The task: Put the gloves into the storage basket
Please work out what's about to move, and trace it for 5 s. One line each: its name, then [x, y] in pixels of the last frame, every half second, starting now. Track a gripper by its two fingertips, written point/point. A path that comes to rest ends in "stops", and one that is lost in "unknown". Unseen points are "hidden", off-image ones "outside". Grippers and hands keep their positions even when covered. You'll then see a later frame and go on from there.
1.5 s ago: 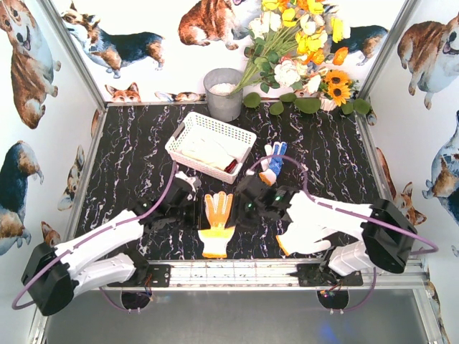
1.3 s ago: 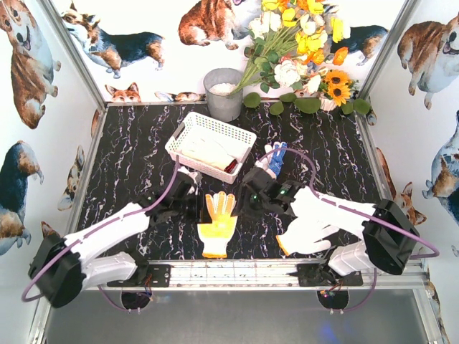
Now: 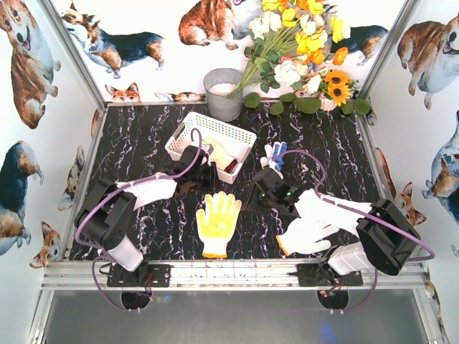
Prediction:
robot's left gripper: [220, 187]/[223, 187] [219, 191]/[222, 192] [223, 193]/[225, 194] [223, 188]/[223, 188] [218, 193]/[218, 193] [215, 192]/[218, 192] [208, 187]/[219, 188] [203, 233]/[213, 232] [204, 246]/[209, 244] [207, 248]/[209, 247] [208, 249]/[208, 249]
robot's right gripper: [242, 208]/[247, 210] [245, 210]/[249, 212] [245, 210]/[250, 213] [245, 210]/[250, 212] [243, 214]/[247, 216] [237, 216]/[242, 218] [228, 233]/[234, 236] [225, 246]/[231, 247] [221, 245]/[225, 247] stops

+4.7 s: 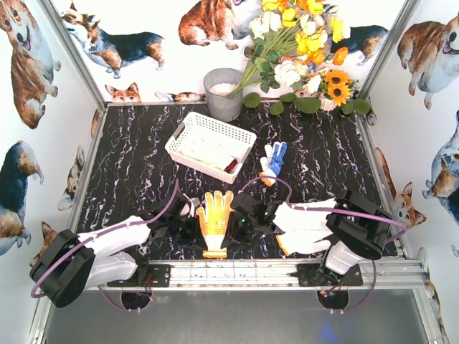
robot's left gripper: [208, 249]/[209, 248] [207, 249]/[207, 249] [208, 251]/[208, 251] [203, 243]/[209, 242] [213, 228]/[217, 228] [212, 235]/[215, 235] [212, 235]/[215, 235] [212, 235]/[216, 235] [198, 231]/[211, 228] [205, 232]/[217, 228] [198, 226]/[209, 220]
robot's right gripper: [222, 247]/[225, 248] [222, 249]/[223, 249] [223, 251]/[224, 251] [220, 241]/[229, 244] [230, 231]/[239, 236] [225, 229]/[233, 235] [221, 230]/[228, 236] [222, 234]/[224, 236] [225, 234]/[225, 235] stops

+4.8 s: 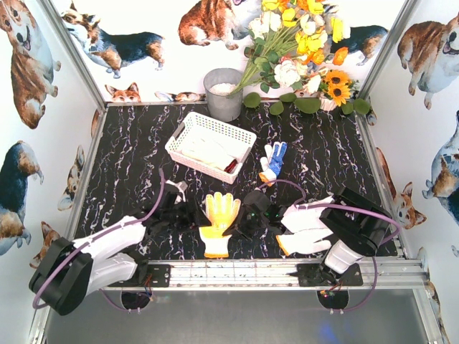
yellow and white glove: [219, 224] [219, 224] [219, 224] [219, 224] [218, 224] [212, 222] [207, 213] [203, 191] [205, 167] [212, 152] [216, 150]
robot's left gripper: [199, 228]/[211, 223] [204, 225]/[214, 220] [209, 227]/[217, 222] [214, 225]/[220, 221] [213, 223]/[213, 223] [206, 223]/[206, 222] [199, 211]/[199, 211] [193, 184]/[193, 183] [195, 150]/[196, 150] [202, 144]/[202, 144] [207, 143]/[207, 143]
robot's right gripper: [225, 234]/[226, 235] [226, 234]/[226, 235] [226, 234]/[227, 235] [226, 234]/[226, 235] [226, 234]/[227, 234] [221, 226]/[221, 226] [214, 210]/[215, 210] [211, 182]/[212, 182] [215, 154]/[216, 154] [221, 148]/[221, 148] [224, 145]/[225, 145]

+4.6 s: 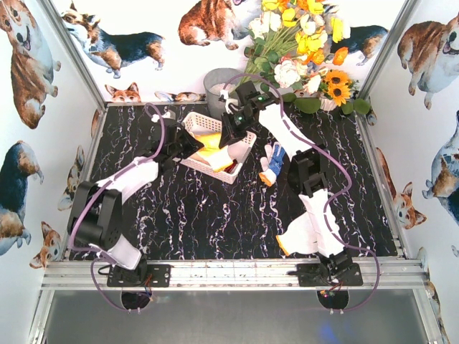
yellow and white glove: [213, 150] [217, 150] [218, 152] [215, 152] [215, 161] [215, 168] [215, 172] [214, 175] stops
white perforated basket: [211, 147] [211, 147] [211, 147] [210, 146] [211, 155] [211, 162] [211, 165] [210, 169] stops
robot's left gripper: [203, 144]/[203, 144] [207, 144]/[207, 144] [208, 149]/[208, 149] [205, 153]/[205, 153] [206, 160]/[206, 160] [206, 173]/[206, 173] [198, 175]/[204, 172] [187, 162]/[196, 158] [198, 168]/[207, 161] [203, 167]/[206, 164] [200, 166]/[200, 166]
robot's right gripper: [221, 146]/[221, 146] [224, 145]/[225, 145] [224, 148]/[225, 148] [222, 152]/[222, 152] [224, 164]/[225, 164] [226, 179]/[226, 179] stops

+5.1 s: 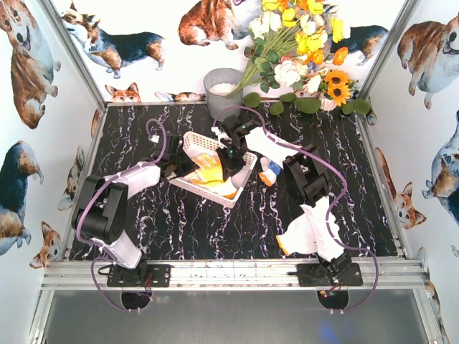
robot's left gripper: [199, 166]/[199, 166] [193, 169]/[193, 169] [187, 173]/[187, 173] [187, 175]/[187, 175] [196, 166]/[196, 166] [201, 162]/[201, 162] [201, 162]/[201, 162] [201, 161]/[201, 161] [200, 160]/[200, 160] [195, 157]/[195, 157] [190, 164]/[190, 164]
robot's right gripper: [225, 179]/[226, 179] [222, 180]/[222, 180] [219, 182]/[225, 180] [216, 186]/[222, 184] [223, 182]/[223, 182] [225, 177]/[231, 177] [222, 174]/[232, 173] [220, 163]/[230, 162] [224, 163]/[224, 163] [220, 161]/[220, 161] [218, 163]/[218, 163]

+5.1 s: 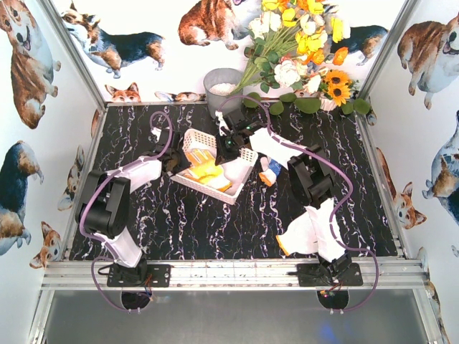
robot's left gripper: [189, 165]/[189, 165] [189, 168]/[189, 168] [197, 162]/[198, 161] [190, 154]/[199, 152] [202, 150]/[204, 149] [201, 164]/[204, 163] [188, 152]/[199, 148] [169, 160]/[185, 154] [135, 159]/[159, 155] [135, 171]/[159, 167] [133, 170]/[158, 165]
robot's right gripper: [217, 163]/[217, 163] [216, 166]/[221, 165] [224, 168]/[231, 167] [223, 158]/[232, 157] [219, 159]/[220, 158] [217, 162]/[219, 162] [218, 151]/[226, 149] [249, 146]/[259, 146] [275, 184]/[286, 186] [262, 180]/[273, 183] [265, 181]/[275, 182]

